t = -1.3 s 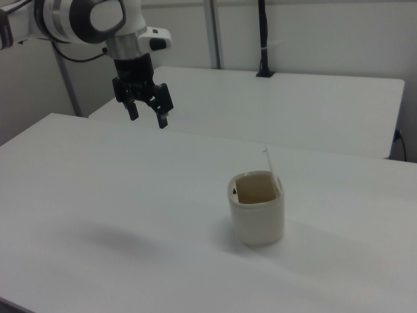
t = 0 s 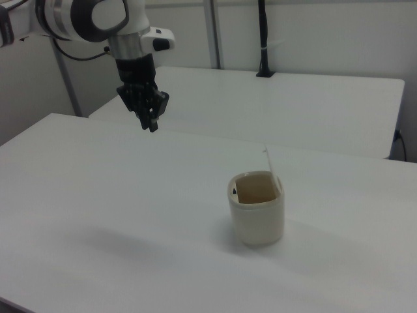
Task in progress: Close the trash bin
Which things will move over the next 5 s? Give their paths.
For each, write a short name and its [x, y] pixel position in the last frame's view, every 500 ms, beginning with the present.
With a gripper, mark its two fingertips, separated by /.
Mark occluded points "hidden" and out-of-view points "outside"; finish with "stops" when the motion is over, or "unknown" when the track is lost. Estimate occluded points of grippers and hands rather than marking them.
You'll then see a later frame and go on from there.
small cream trash bin with hinged lid: [257, 207] [257, 207] [257, 207] [257, 207] [256, 207] [259, 207] [263, 207] [265, 208] [267, 209] [269, 212] [270, 215]
gripper: [156, 131]/[148, 129] [217, 141]/[216, 141] [276, 126]/[276, 126] [287, 149]/[287, 148] [249, 166]/[249, 166] [235, 181]/[235, 181] [245, 181]/[245, 181] [250, 185]/[249, 184] [249, 185]/[249, 185] [249, 185]/[249, 185] [249, 191]/[248, 190]

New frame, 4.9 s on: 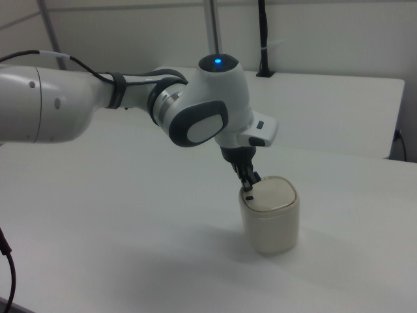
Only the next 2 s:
gripper: [249, 190]/[249, 190] [243, 179]/[238, 174] [204, 143]/[182, 131] [174, 125]/[149, 115] [165, 122]/[139, 112]

